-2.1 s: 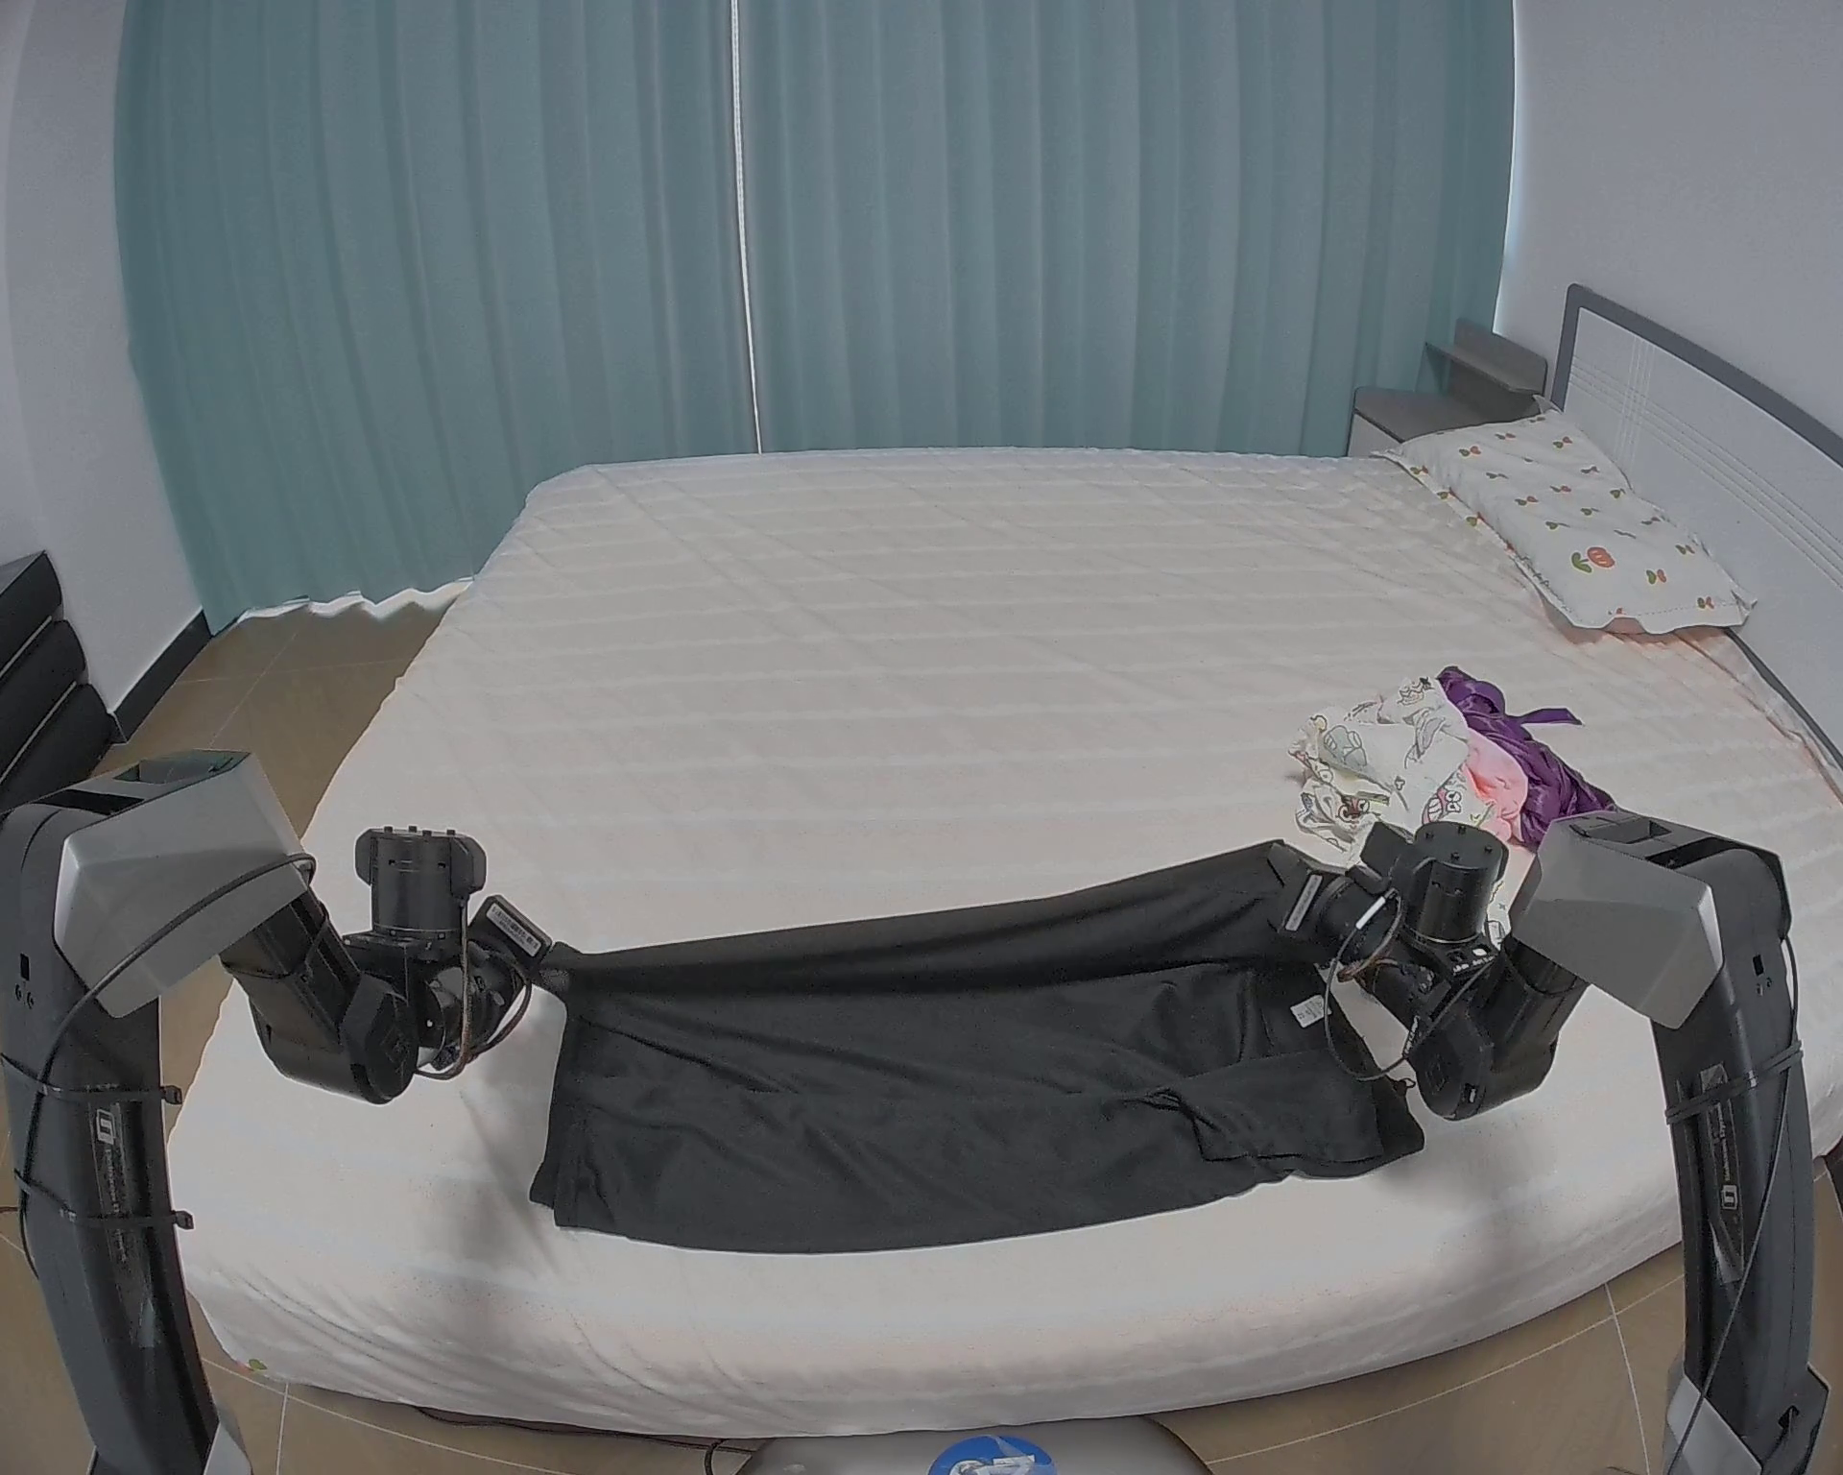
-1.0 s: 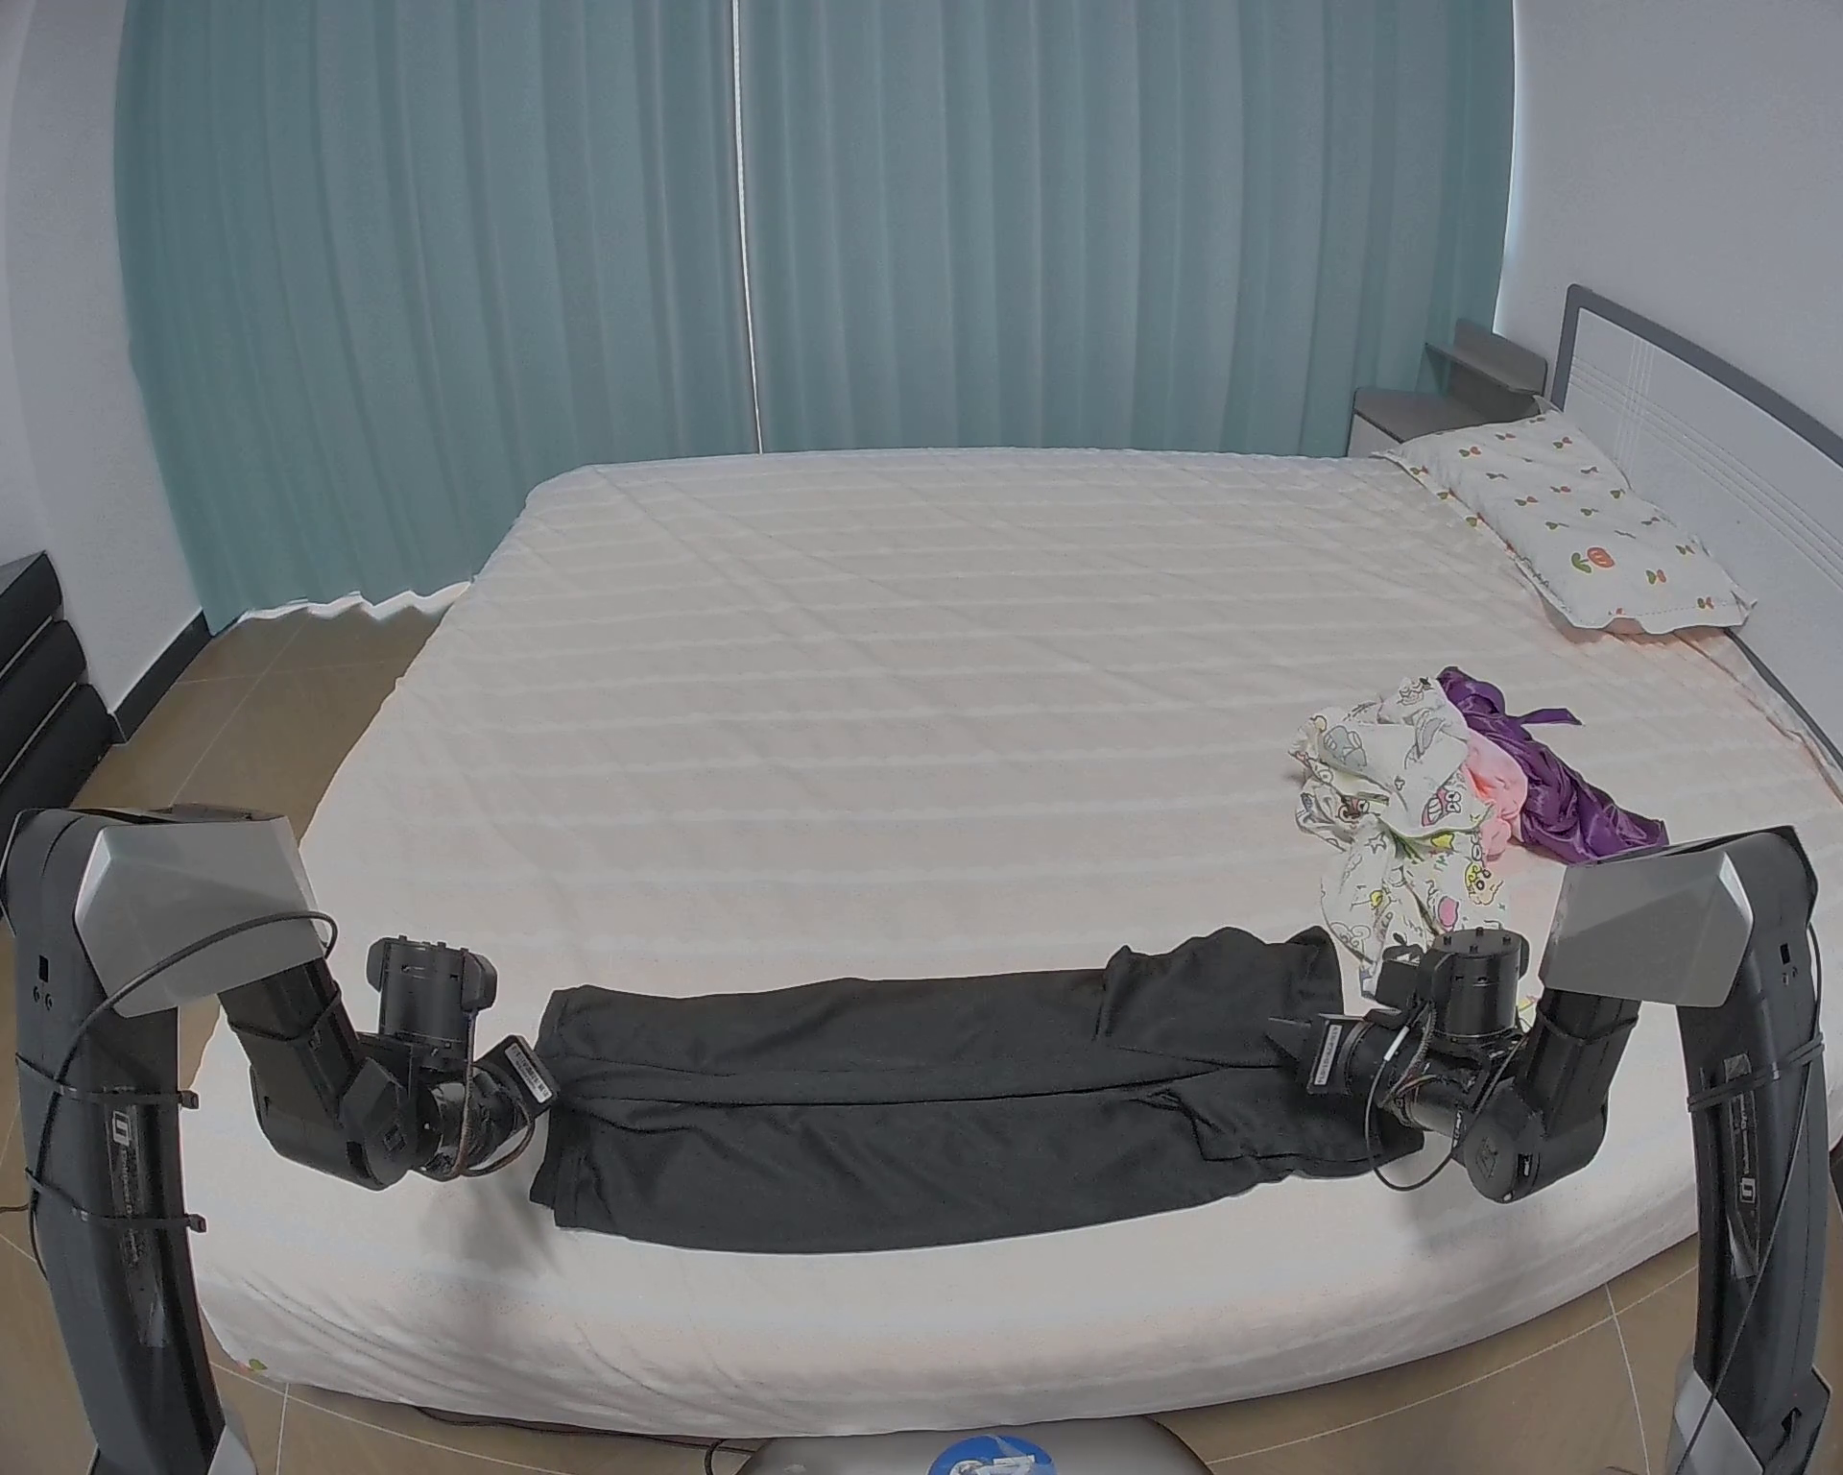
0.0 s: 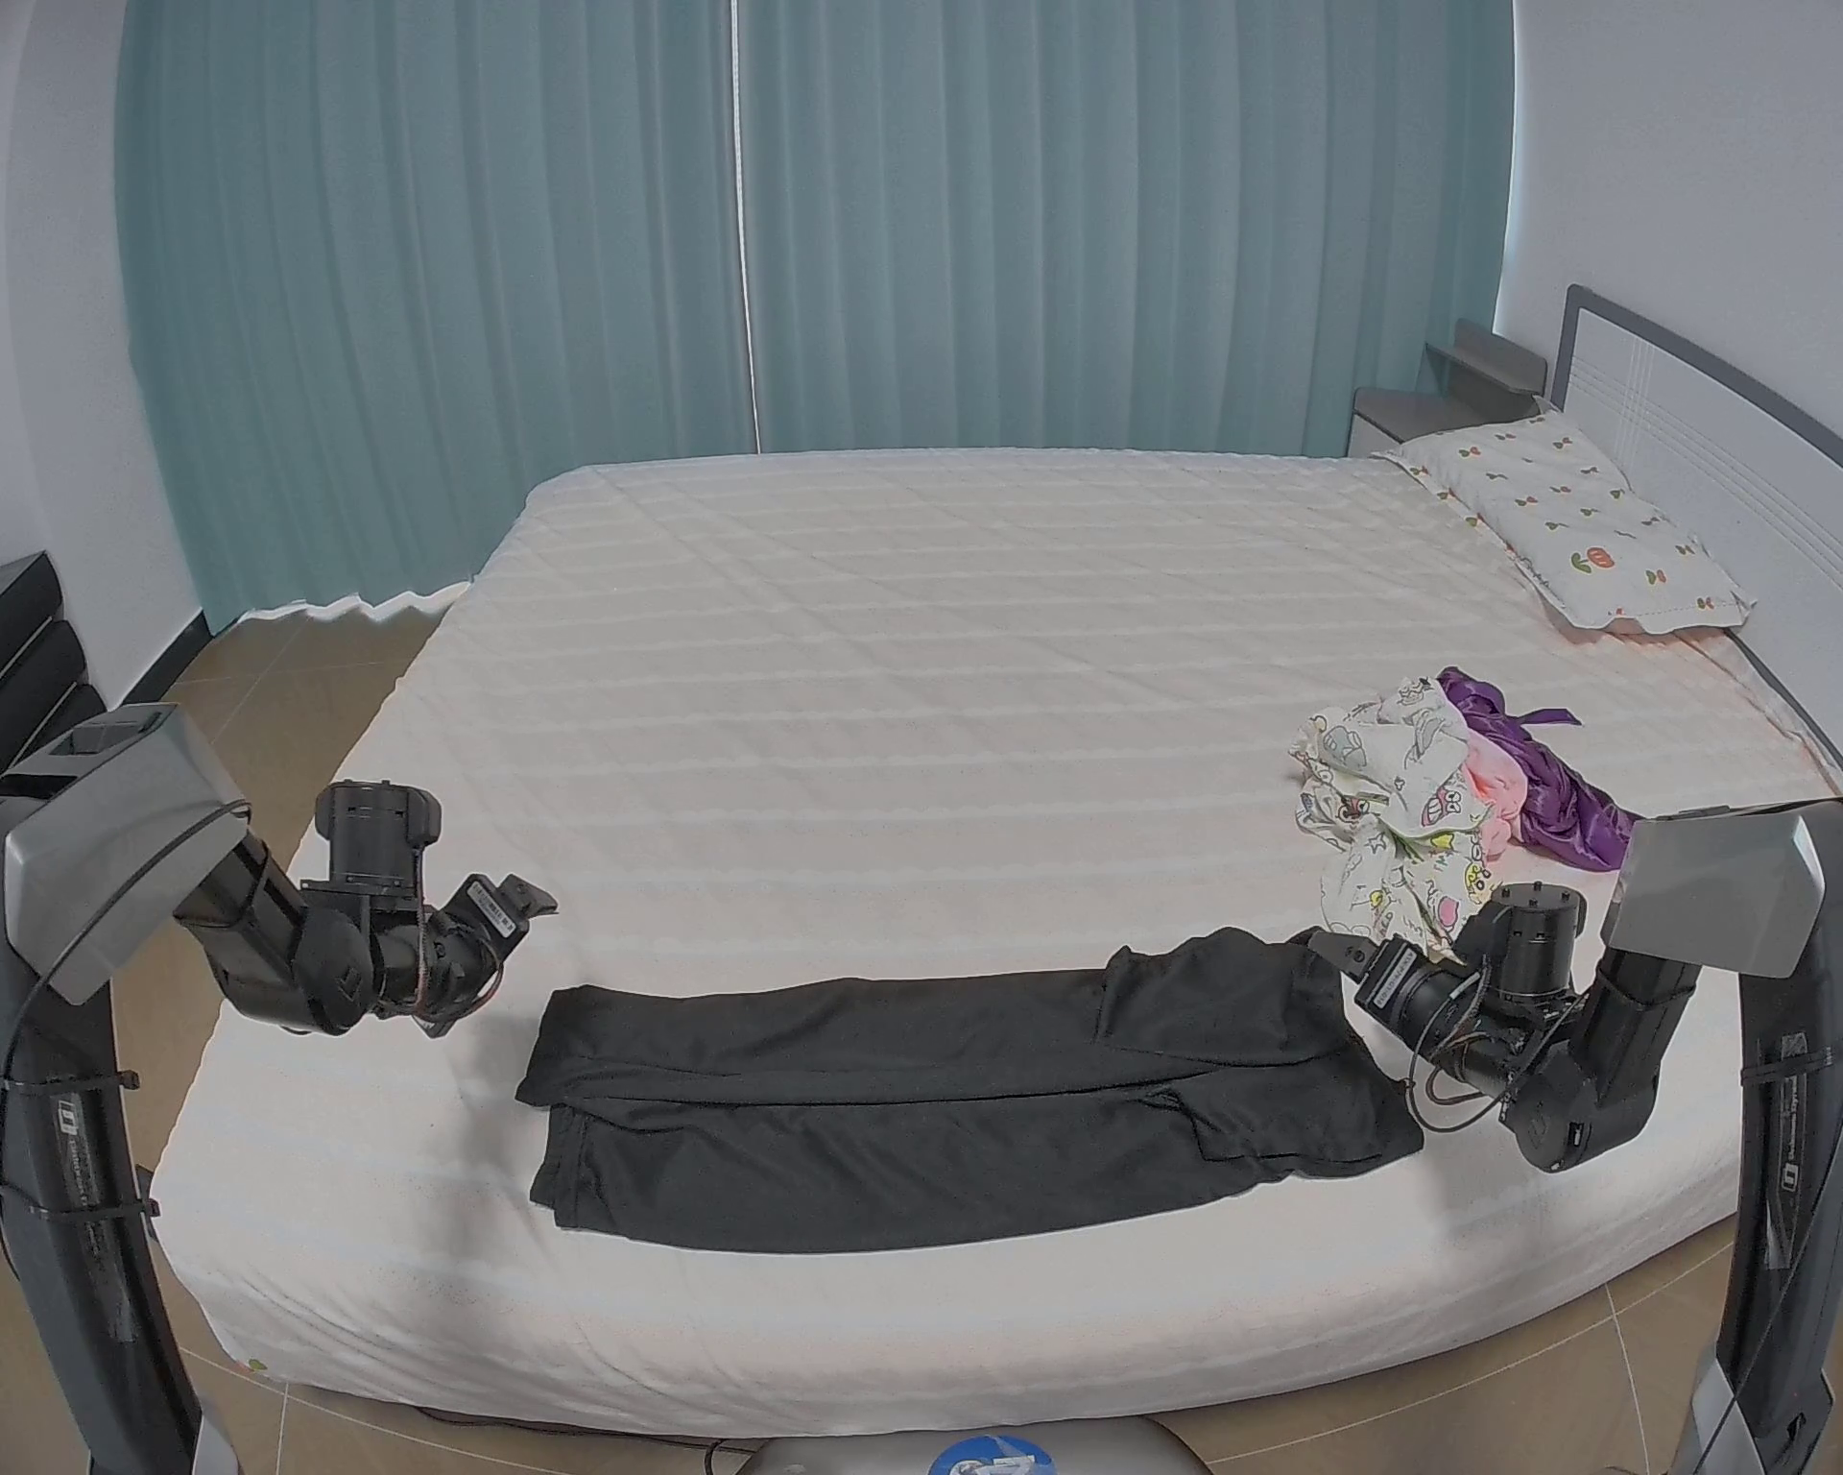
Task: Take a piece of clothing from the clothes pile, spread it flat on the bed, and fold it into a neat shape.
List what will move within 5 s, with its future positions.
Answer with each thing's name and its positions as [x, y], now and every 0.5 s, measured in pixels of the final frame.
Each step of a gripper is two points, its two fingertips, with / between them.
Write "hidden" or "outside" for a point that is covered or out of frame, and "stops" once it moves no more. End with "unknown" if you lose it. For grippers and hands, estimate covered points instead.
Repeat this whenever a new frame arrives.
robot's left gripper: [496, 996]/[571, 910] [541, 1023]/[621, 947] [556, 997]/[561, 993] [550, 993]/[554, 988] [548, 989]/[552, 984] [548, 990]/[552, 985] [549, 992]/[553, 986] [525, 1033]/[582, 960] [486, 1105]/[570, 1030] [515, 1178]/[618, 1123] [540, 1194]/[605, 1164]
robot's right gripper: [1319, 936]/[1387, 996] [1313, 954]/[1381, 1015] [1313, 938]/[1380, 1000] [1283, 930]/[1358, 988] [1276, 944]/[1352, 1001] [1320, 973]/[1324, 976] [1341, 940]/[1345, 943] [1313, 926]/[1382, 988] [1354, 992]/[1424, 1056] [1381, 1012]/[1434, 1092] [1379, 1025]/[1433, 1104]

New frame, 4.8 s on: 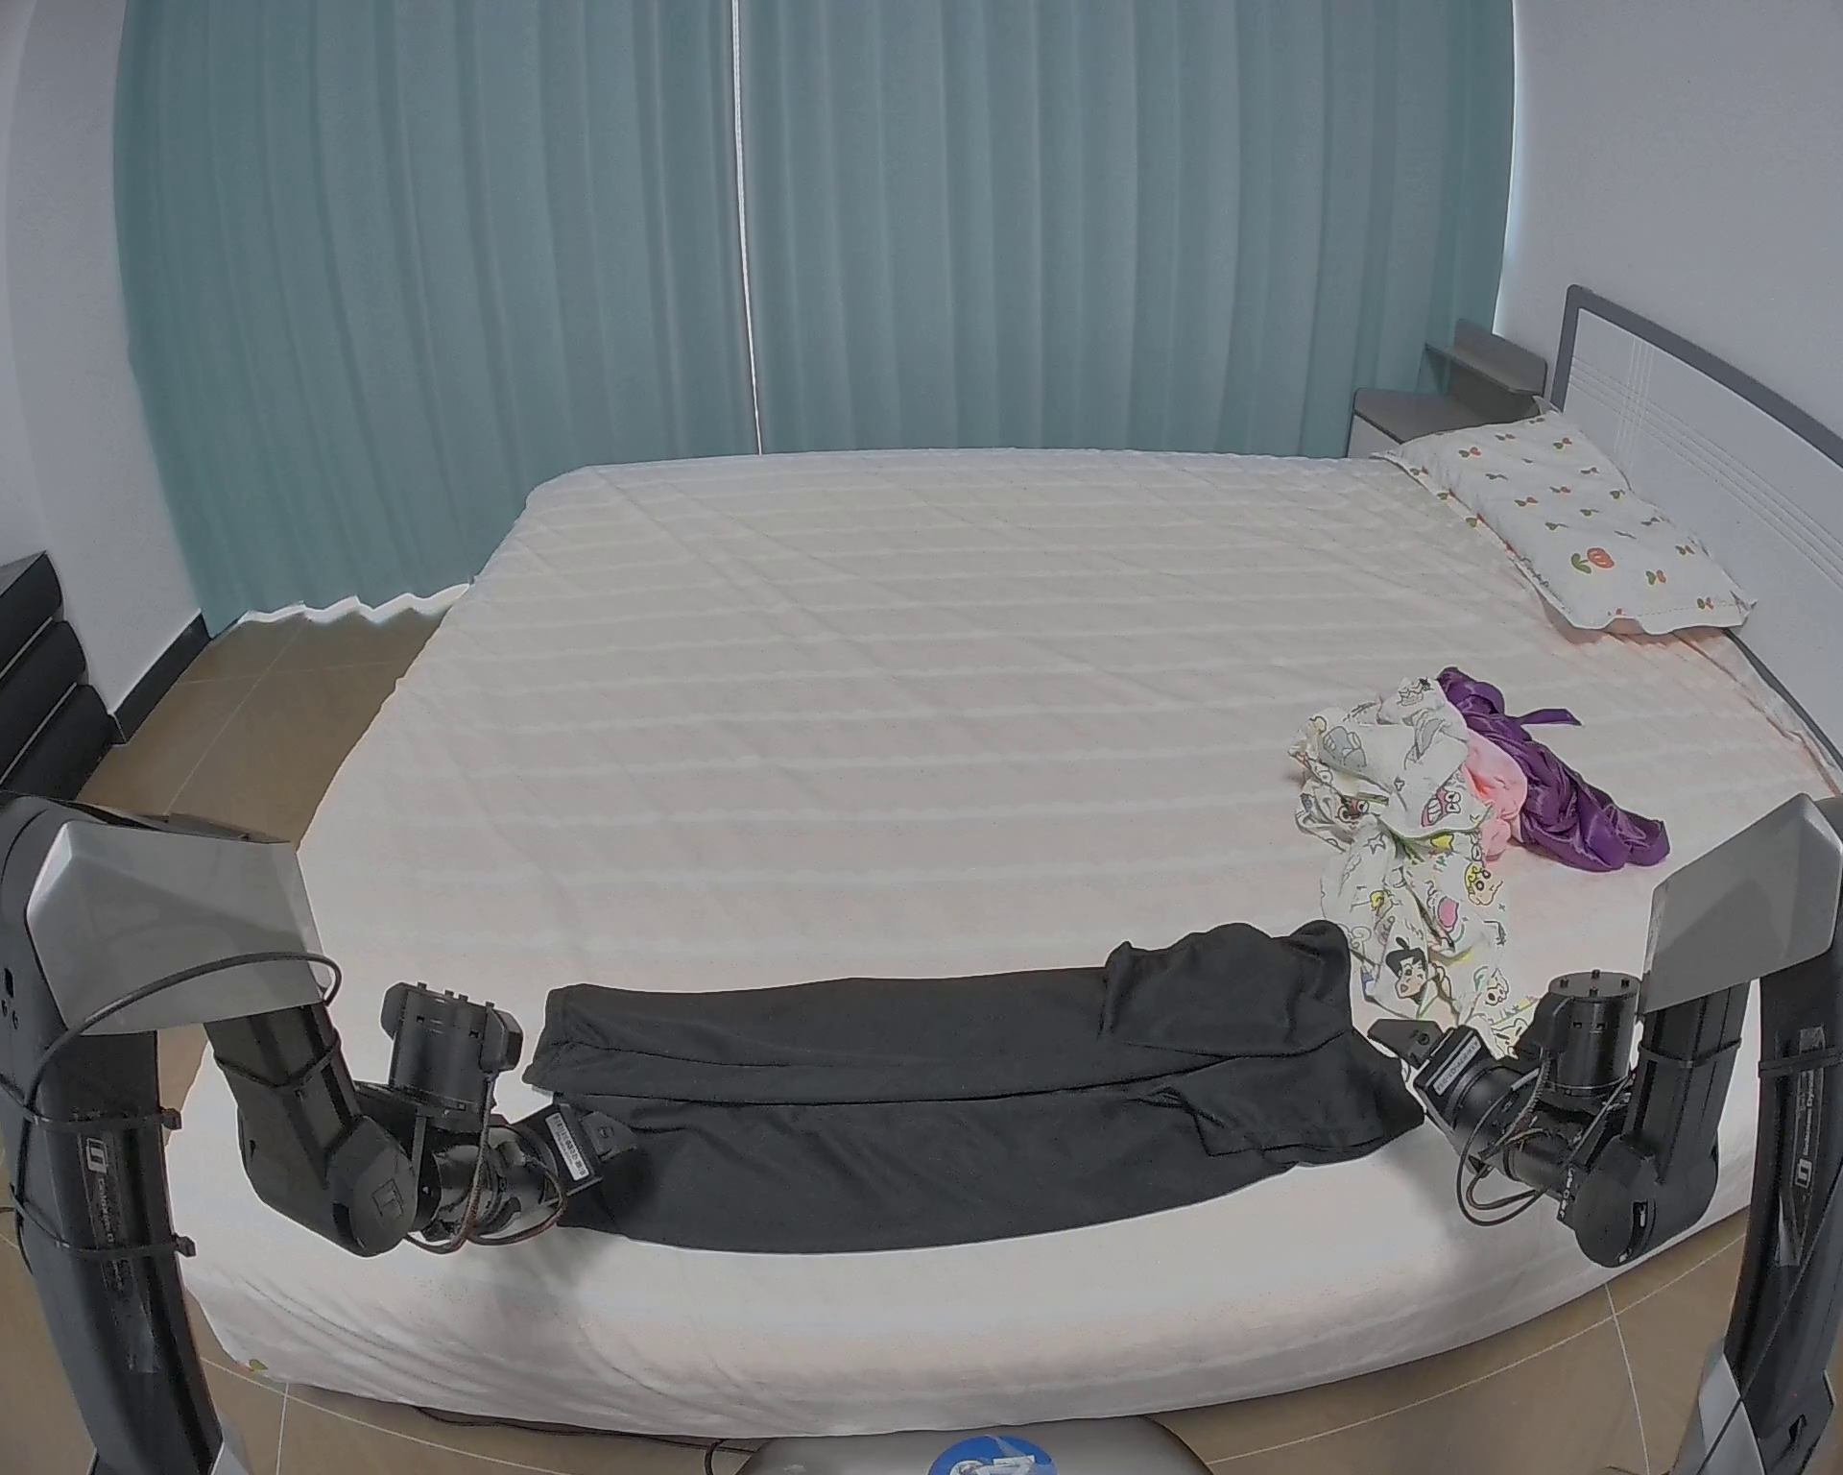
robot's left gripper: [523, 1193]/[628, 1143] [554, 1195]/[560, 1192] [511, 1215]/[517, 1212] [474, 1226]/[523, 1207] [450, 1086]/[554, 1024] [508, 1013]/[603, 950] [522, 1033]/[616, 974] [536, 1014]/[541, 1011] [520, 1004]/[536, 989] [499, 1031]/[579, 951] [505, 1084]/[609, 1043]

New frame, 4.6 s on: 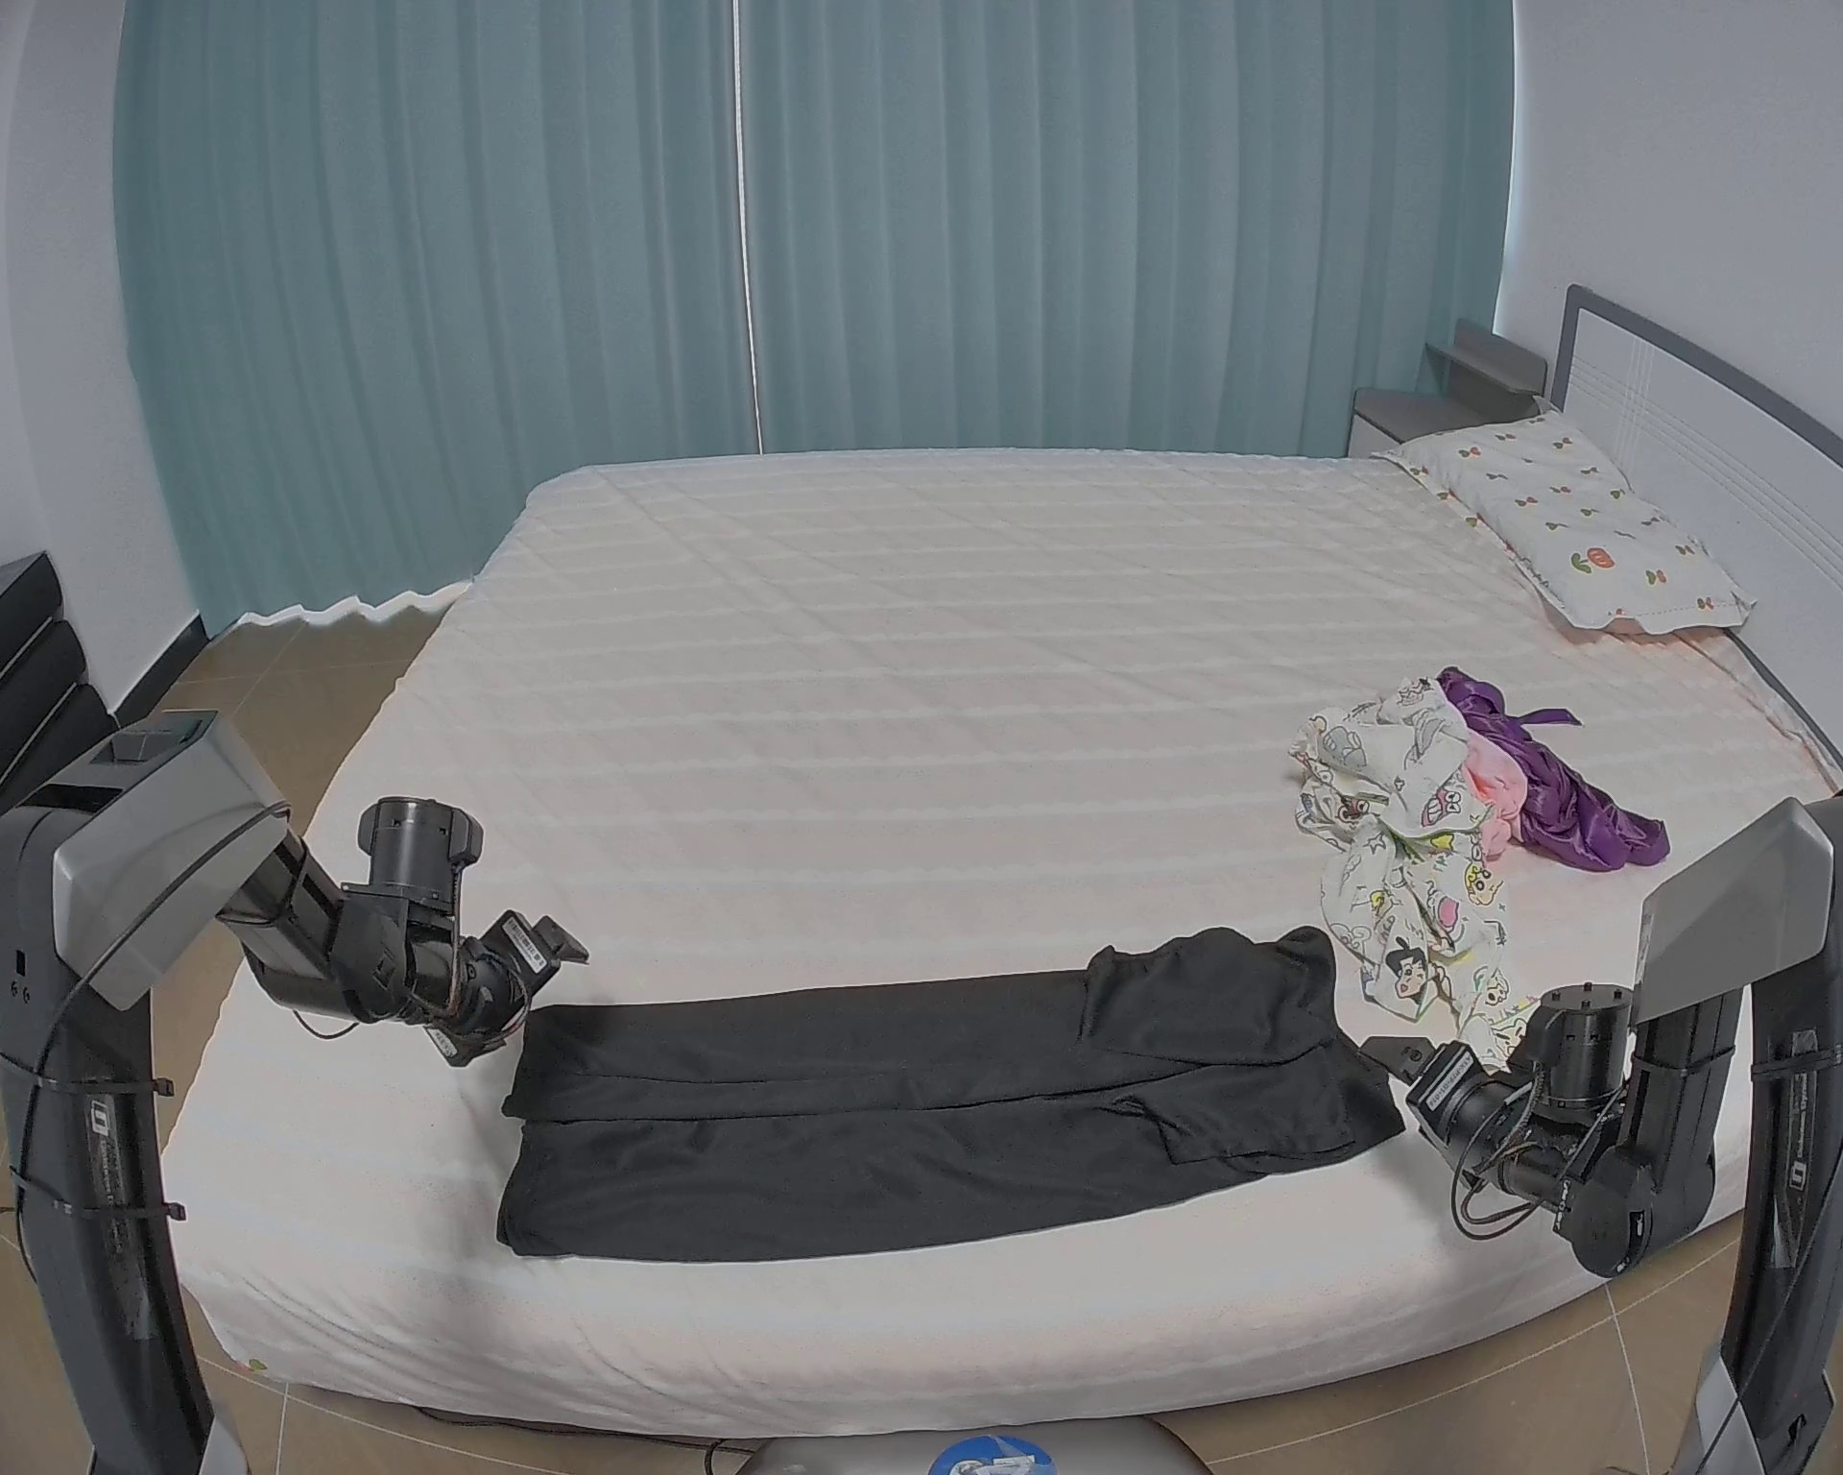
black trousers: [945, 1100] [945, 1100] [945, 1100] [945, 1100] [939, 1103] [936, 1103] [930, 1077] [939, 1077] [960, 1073] [983, 1072] [980, 1070]
robot's left gripper: [506, 1041]/[589, 964] [511, 1094]/[617, 1057] [507, 1110]/[618, 1087] [574, 1117]/[596, 1113] [555, 1111]/[563, 1109] [551, 1112]/[558, 1111] [529, 1100]/[537, 1098] [575, 1064]/[583, 1062] [697, 1028]/[706, 1025] [784, 1025]/[794, 1021] [783, 1037]/[793, 1034]

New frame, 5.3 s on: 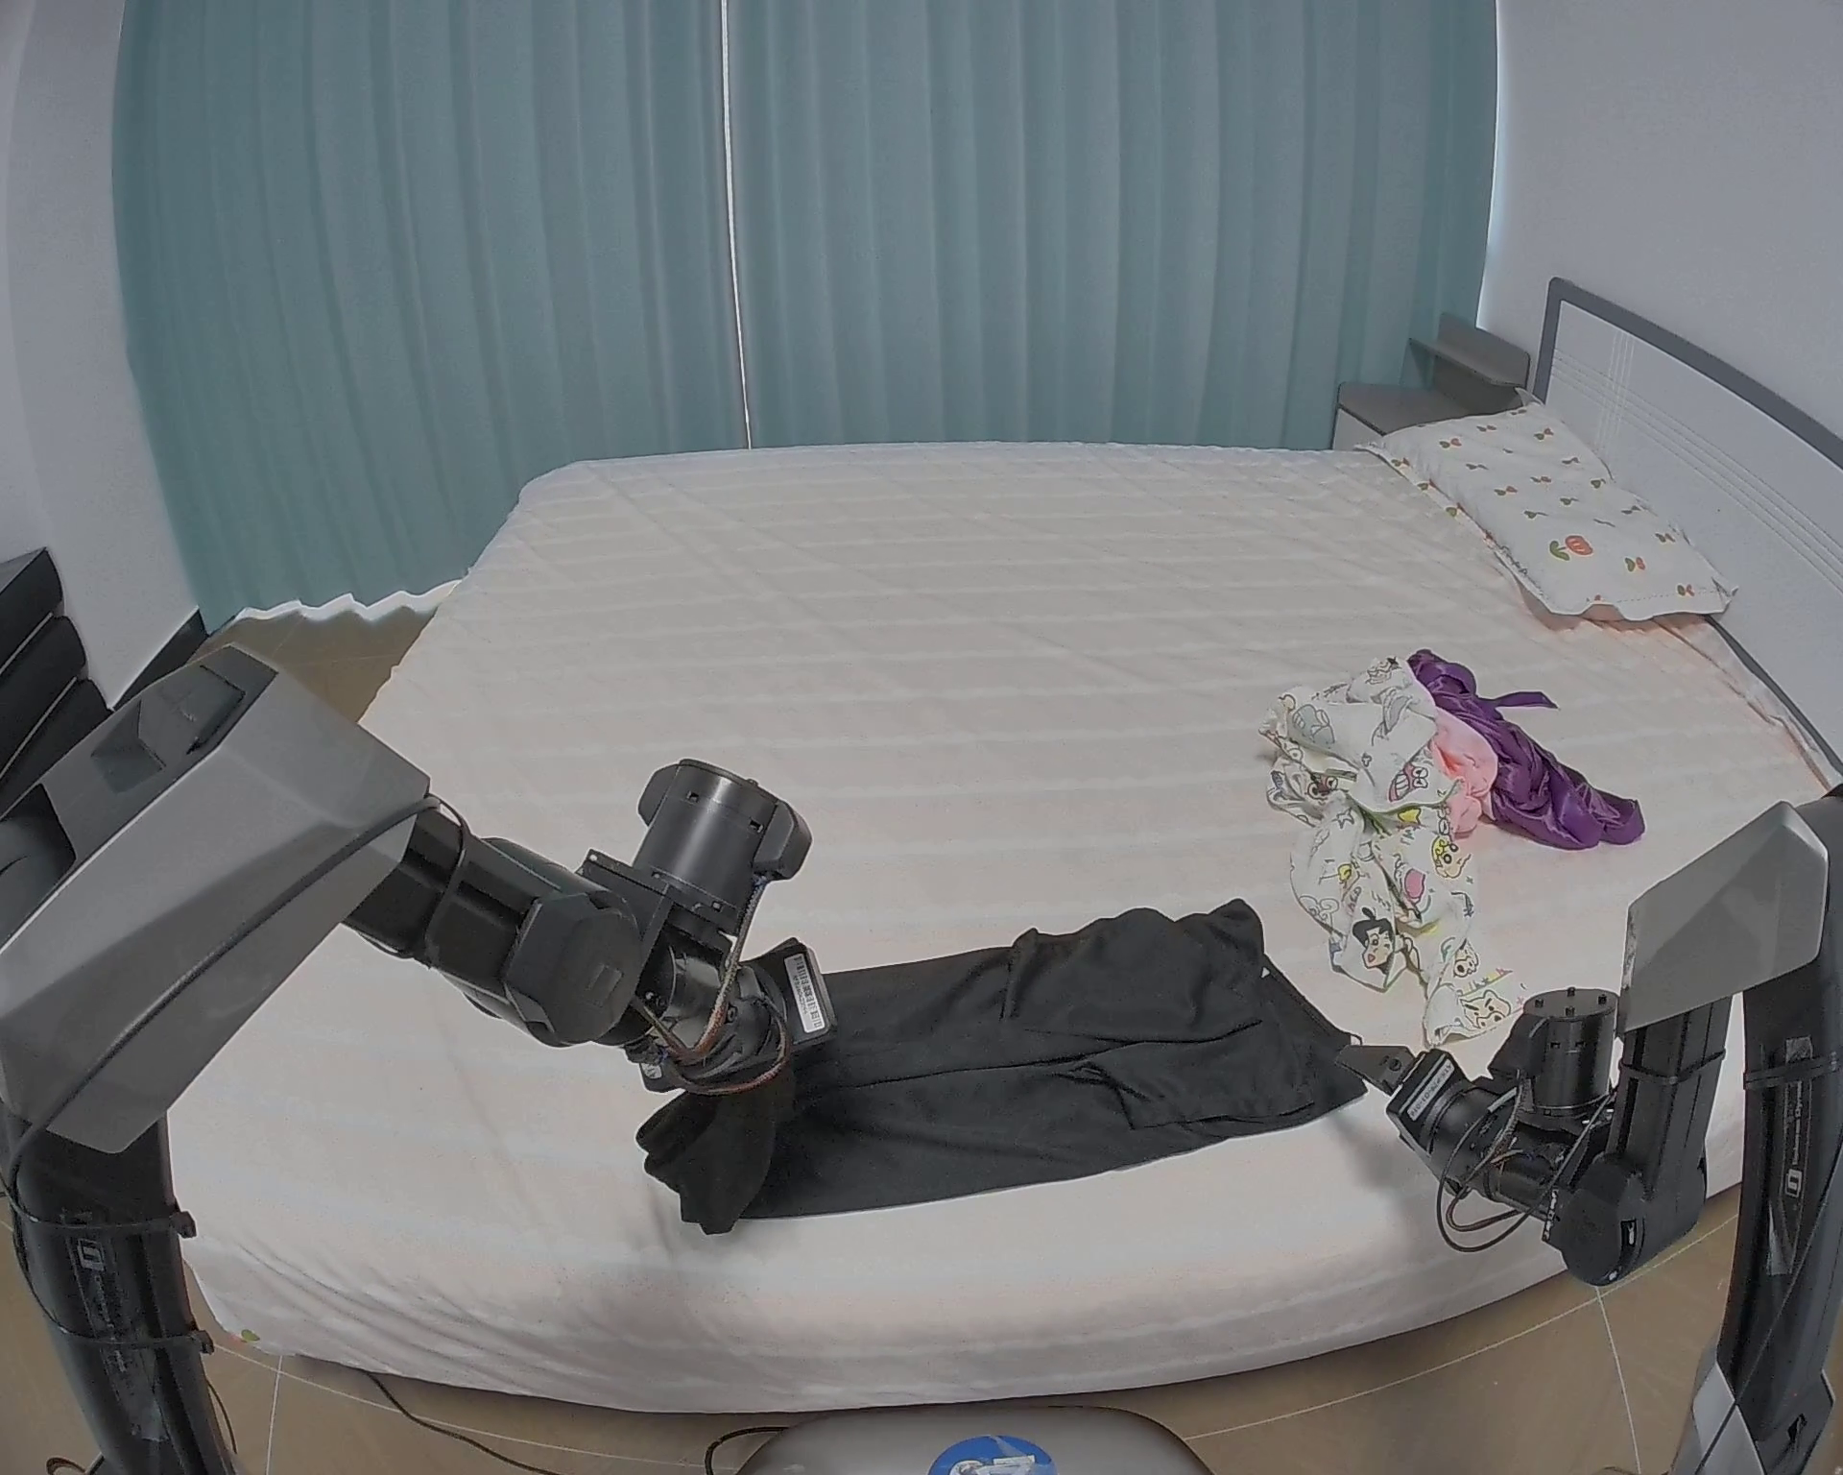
black trousers: [973, 1060] [986, 1021] [966, 1000] [924, 992] [873, 988] [860, 990] [872, 995] [875, 998] [875, 1000] [872, 997] [962, 1000]
robot's left gripper: [783, 1041]/[793, 1038] [788, 1014]/[797, 1011] [811, 974]/[821, 970] [844, 927]/[853, 923] [878, 914]/[887, 909] [903, 878]/[911, 873] [958, 899]/[990, 880] [902, 932]/[1014, 853] [742, 979]/[841, 889] [614, 1023]/[691, 914] [566, 1030]/[625, 911]
robot's right gripper: [1354, 1047]/[1412, 1123] [1354, 1047]/[1412, 1123] [1353, 1048]/[1411, 1124] [1353, 1051]/[1411, 1127] [1351, 1058]/[1410, 1134] [1349, 1061]/[1408, 1136] [1345, 1067]/[1405, 1141] [1345, 1068]/[1405, 1141] [1329, 1048]/[1391, 1120] [1257, 1024]/[1341, 1077] [1200, 1003]/[1301, 1040]

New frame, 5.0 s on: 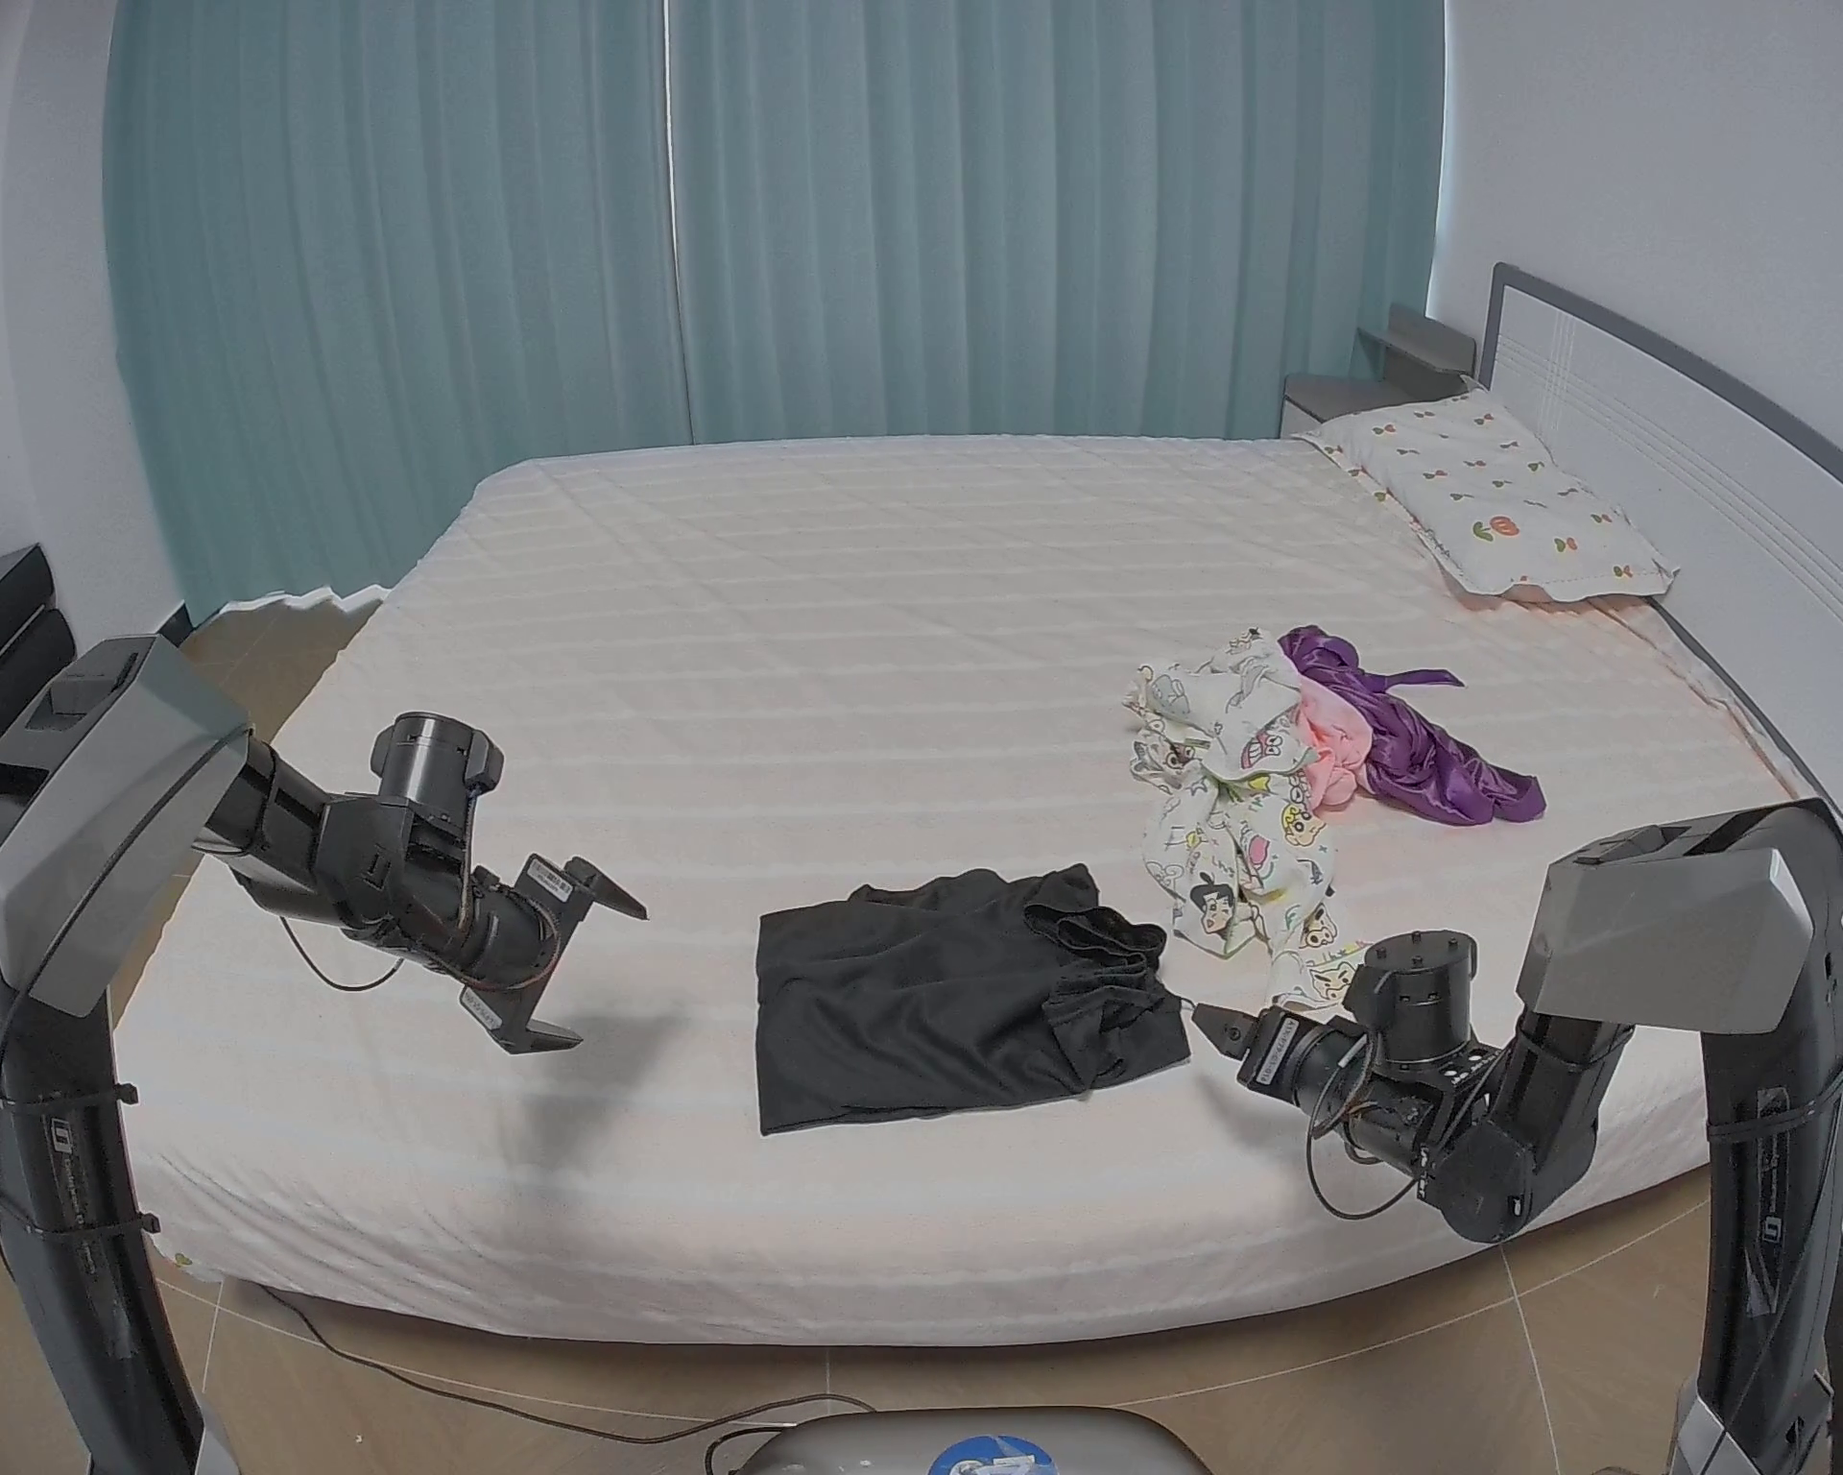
black trousers: [962, 1000] [1041, 1005] [1091, 1008] [1094, 1008] [1083, 1028] [1056, 1076] [1047, 1103] stops
robot's right gripper: [1200, 1003]/[1301, 1040] [1161, 996]/[1276, 1019] [1219, 1011]/[1336, 1018] [1299, 1026]/[1404, 1051] [1327, 925]/[1423, 970] [1168, 903]/[1267, 949] [1064, 964]/[1163, 1010] [1020, 962]/[1123, 1006] [1048, 957]/[1147, 1003] [1160, 878]/[1245, 934] [1160, 918]/[1246, 959]

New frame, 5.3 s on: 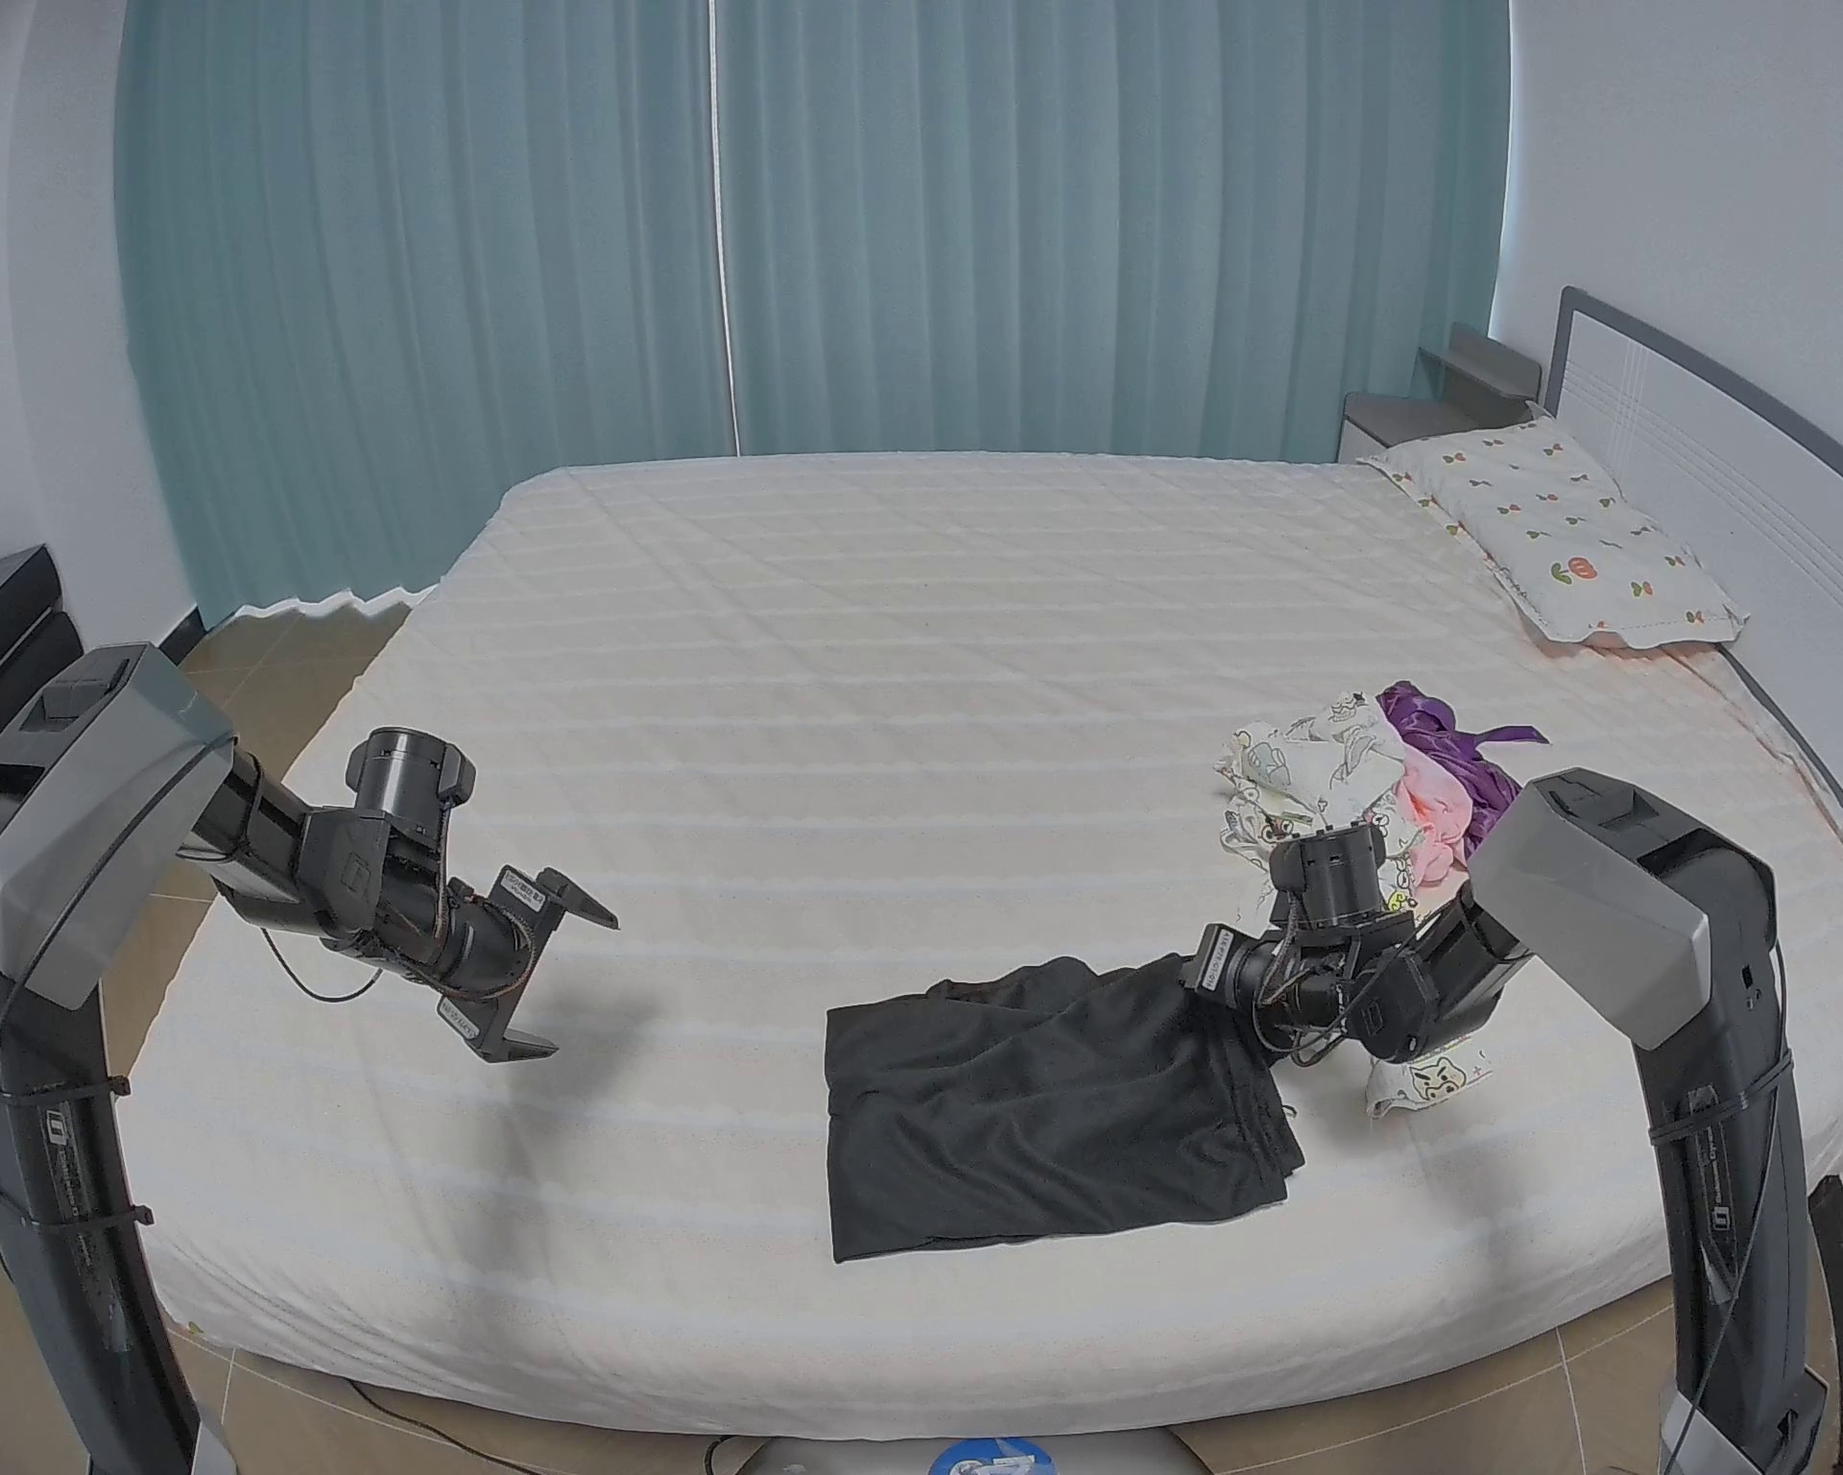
robot's right gripper: [1193, 961]/[1201, 964] [1236, 923]/[1240, 926] [1215, 884]/[1294, 945] [1229, 1043]/[1321, 1081] [1244, 1118]/[1275, 1124] [1300, 1150]/[1305, 1150] [1267, 1141]/[1358, 1149] [1226, 961]/[1316, 994] [1193, 953]/[1221, 969] [1231, 934]/[1235, 937] [1217, 905]/[1267, 946]

